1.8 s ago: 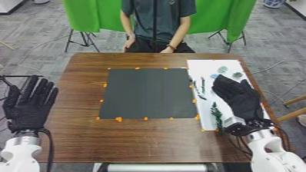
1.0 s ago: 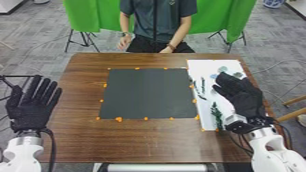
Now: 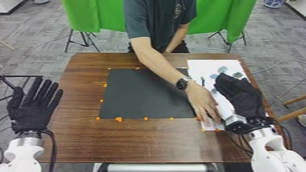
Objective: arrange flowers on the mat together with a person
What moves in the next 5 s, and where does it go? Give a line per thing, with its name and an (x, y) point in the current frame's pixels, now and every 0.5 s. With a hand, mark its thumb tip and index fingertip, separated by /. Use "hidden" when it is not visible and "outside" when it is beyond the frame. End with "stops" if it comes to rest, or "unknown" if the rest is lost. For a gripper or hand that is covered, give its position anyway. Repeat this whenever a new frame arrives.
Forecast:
green leafy sprig: (218, 117) (158, 109) (122, 104) stops
left black-gloved robot hand: (18, 88)/(39, 77) (20, 89)/(40, 79) (21, 90)/(41, 80) (19, 91)/(39, 81) (17, 93)/(38, 83) (17, 93)/(39, 83) (18, 94)/(39, 84) (19, 94)/(40, 84) (20, 94)/(41, 85) (22, 95)/(42, 85) (23, 95)/(43, 86)
right black-gloved robot hand: (216, 86)/(221, 74) (214, 86)/(220, 75) (216, 88)/(220, 76) (238, 91)/(242, 82) (248, 108)/(261, 102) (249, 119)/(261, 111) (249, 121)/(258, 112) (250, 117)/(257, 110) (251, 114)/(256, 109) (253, 119)/(258, 115) (251, 121)/(256, 117)
human hand, with watch on the left: (217, 105)/(221, 122) (163, 98)/(160, 110) (132, 74)/(126, 82) (130, 54)/(125, 58) (130, 52)/(126, 55) stops

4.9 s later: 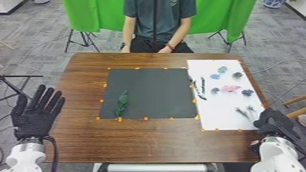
yellow-green branching sprig: (250, 117) (231, 101) (197, 89) (159, 93) (143, 106) stops
left black-gloved robot hand: (22, 95)/(43, 86) (23, 96)/(43, 86) (27, 95)/(46, 86) (34, 93)/(52, 85) (41, 91)/(57, 83) (44, 91)/(60, 83) (43, 91)/(60, 84) (42, 92)/(59, 85) (35, 95)/(53, 87) (31, 96)/(48, 87) (30, 97)/(48, 88)
right black-gloved robot hand: (254, 124)/(260, 119) (236, 108)/(240, 105) (202, 96)/(206, 93) (164, 97)/(169, 92) (145, 109)/(149, 102) (142, 110)/(147, 103) (144, 108)/(150, 101) (148, 101)/(156, 93) (182, 84)/(183, 76) (221, 79)/(220, 69) (234, 80)/(237, 70)
human hand, with watch on the left: (130, 52)/(126, 55) (130, 52)/(126, 55) (130, 52)/(126, 55) (130, 52)/(126, 55) (130, 52)/(126, 55) (130, 52)/(126, 55) (130, 52)/(126, 55) (130, 52)/(126, 55) (130, 52)/(126, 55) (132, 52)/(127, 55) (156, 63)/(154, 66)

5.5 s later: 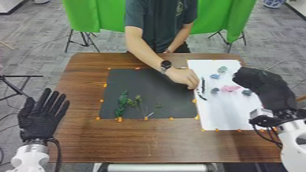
dark forked sprig: (199, 88) (173, 103) (172, 103) (172, 103) (172, 103) (172, 103) (172, 103) hidden hidden hidden (172, 103)
small grey-blue flower: (215, 90) (215, 90) (215, 90) (215, 90) (214, 91) (213, 93) (200, 93) (142, 91) (133, 96) (123, 100) (115, 104)
left black-gloved robot hand: (30, 98)/(48, 89) (30, 98)/(48, 89) (31, 98)/(49, 89) (32, 98)/(50, 89) (32, 99)/(50, 90) (33, 99)/(51, 90) (34, 99)/(52, 90) (37, 97)/(54, 89) (41, 95)/(58, 87) (45, 92)/(62, 85) (48, 91)/(64, 84)
right black-gloved robot hand: (233, 79)/(240, 68) (233, 83)/(237, 74) (222, 86)/(222, 79) (223, 89)/(223, 74) (218, 92)/(218, 80) (214, 94)/(213, 86) (199, 96)/(198, 90) (143, 94)/(141, 87) (132, 97)/(129, 90) (121, 99)/(117, 93) (112, 102)/(107, 94)
human hand, with watch on the left: (195, 82)/(197, 86) (169, 96)/(171, 100) (149, 52)/(150, 57) (131, 52)/(126, 55) (132, 52)/(128, 55) (133, 52)/(130, 55) (135, 52)/(132, 55) (142, 52)/(140, 55) (140, 52)/(137, 55) (138, 52)/(135, 55) (136, 52)/(133, 55)

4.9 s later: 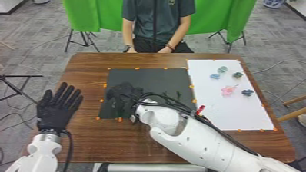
pink flower: (229, 90) (229, 90) (229, 90) (229, 90) (229, 90) (215, 81) (149, 73) (125, 84) stops
left black-gloved robot hand: (48, 90)/(65, 83) (43, 95)/(59, 87) (37, 99)/(54, 91) (34, 100)/(51, 91) stops
right black-gloved robot hand: (112, 102)/(107, 96) (127, 84)/(124, 74) (179, 71)/(179, 60) (210, 72)/(212, 60) (215, 75)/(218, 63) (220, 76)/(225, 64) (221, 75)/(226, 62) (222, 78)/(221, 66) (228, 87)/(226, 74) (238, 99)/(239, 84) (242, 100)/(241, 92)
human hand, with watch on the left: (136, 52)/(133, 55) (136, 52)/(133, 55) (136, 52)/(133, 55) (159, 61)/(158, 65) (197, 76)/(199, 82) (215, 78)/(218, 84) (150, 70)/(148, 76) (128, 57)/(123, 63) (130, 46)/(126, 52) (132, 52)/(129, 55) (131, 52)/(128, 55)

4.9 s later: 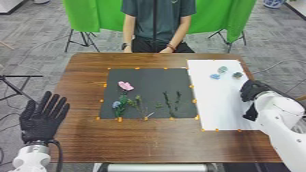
dark blue flower: (246, 93) (240, 100) (208, 85) (157, 90) (135, 96) (137, 101) stops
left black-gloved robot hand: (32, 100)/(49, 92) (32, 100)/(49, 92) (32, 100)/(50, 92) (36, 100)/(52, 91) (38, 99)/(55, 91) (39, 98)/(55, 90) (39, 98)/(55, 90) (38, 99)/(55, 91) (34, 99)/(51, 91) (32, 99)/(49, 91) (31, 100)/(48, 92)
right black-gloved robot hand: (242, 99)/(241, 91) (239, 102)/(238, 97) (207, 86)/(207, 81) (157, 91)/(154, 83) (135, 97)/(131, 88) (137, 102)/(132, 94) (138, 102)/(131, 93) (141, 95)/(135, 85) (165, 67)/(161, 61) (218, 69)/(218, 57) (227, 77)/(236, 63)

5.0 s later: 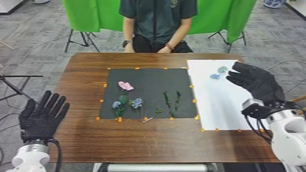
light blue flower: (215, 76) (215, 76) (207, 71) hidden hidden hidden (153, 99) stops
right black-gloved robot hand: (227, 77)/(236, 63) (237, 81)/(230, 68) (228, 82)/(223, 70) (223, 83)/(219, 71) (226, 84)/(223, 71) (230, 80)/(228, 67) (232, 74)/(232, 62) (231, 74)/(235, 62) (230, 78)/(233, 66) (232, 80)/(233, 71) (234, 81)/(234, 74)
human hand, with watch on the left: (134, 52)/(131, 55) (188, 51)/(191, 57) (208, 67)/(209, 72) (169, 97)/(170, 107) (163, 101)/(165, 108) (152, 76)/(153, 80) (138, 45)/(134, 49) (135, 51)/(130, 55) (137, 52)/(132, 55) stops

